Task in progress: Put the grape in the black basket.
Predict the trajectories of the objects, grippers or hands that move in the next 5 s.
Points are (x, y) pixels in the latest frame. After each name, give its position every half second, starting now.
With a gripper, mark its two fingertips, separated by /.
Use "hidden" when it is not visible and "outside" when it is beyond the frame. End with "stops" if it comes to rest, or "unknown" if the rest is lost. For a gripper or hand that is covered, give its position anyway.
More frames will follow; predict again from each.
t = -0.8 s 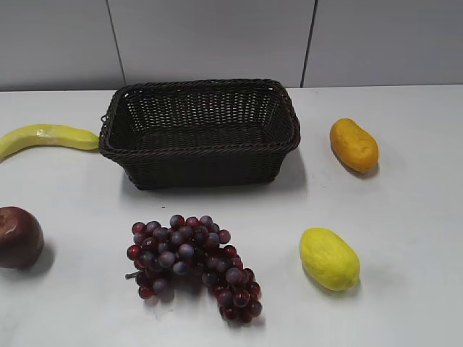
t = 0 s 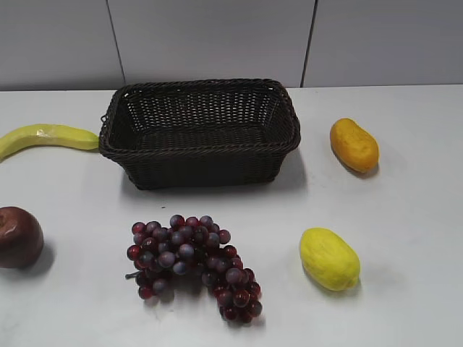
bunch of dark red grapes: (194, 265) (194, 265) (194, 265) (194, 265) (194, 265) (193, 265) (190, 264) (185, 266) (179, 267) (150, 211) (162, 81)
robot's right gripper: outside outside outside (429, 129)/outside (263, 159)/(304, 142) (167, 240)/(207, 202) (178, 269)/(201, 225) (183, 274)/(197, 242) (178, 251)/(185, 237) (160, 207)/(167, 194) (172, 61)/(181, 53)

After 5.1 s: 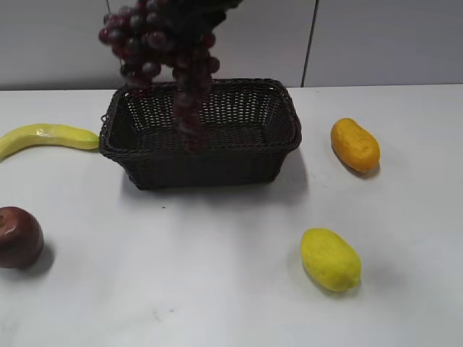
bunch of dark red grapes: (166, 58) (183, 57) (189, 84) (192, 119) (193, 126) stops
robot's right gripper: (177, 39)/(187, 31) (197, 10)/(207, 5) (197, 89)/(204, 83) (193, 120)/(216, 104) (202, 88)/(233, 69) (256, 25)/(297, 7) outside outside outside stops

